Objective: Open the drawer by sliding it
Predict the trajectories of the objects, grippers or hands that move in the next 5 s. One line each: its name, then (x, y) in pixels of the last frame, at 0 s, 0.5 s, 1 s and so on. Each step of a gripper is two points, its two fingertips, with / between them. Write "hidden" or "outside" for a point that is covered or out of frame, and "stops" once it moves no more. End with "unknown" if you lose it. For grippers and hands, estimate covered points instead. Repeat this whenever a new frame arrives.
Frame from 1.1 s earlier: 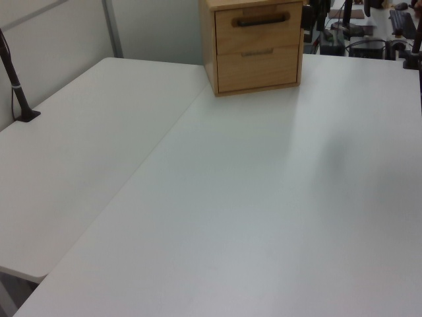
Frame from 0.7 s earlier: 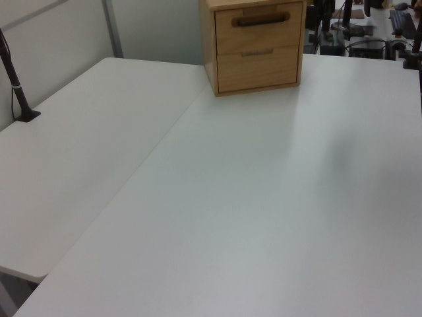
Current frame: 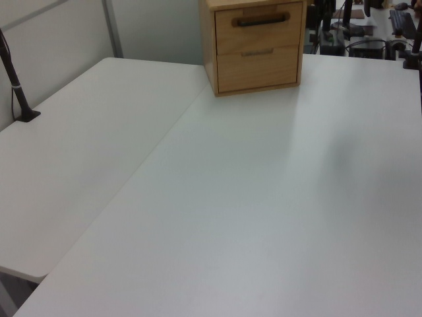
wooden drawer with black handle: (254, 21) (254, 21) (254, 21) (254, 21) (254, 21) (254, 21) (254, 21) (254, 21) (254, 21) (256, 24) (260, 29)
gripper: (326, 31)/(314, 42) (326, 31)/(314, 42) (325, 32)/(315, 43) (308, 28)/(310, 40) (280, 12)/(284, 31) (264, 17)/(266, 39) (262, 16)/(264, 32) (265, 21)/(266, 28) (264, 22)/(265, 25) (266, 22)/(267, 26) (274, 30)/(275, 34)

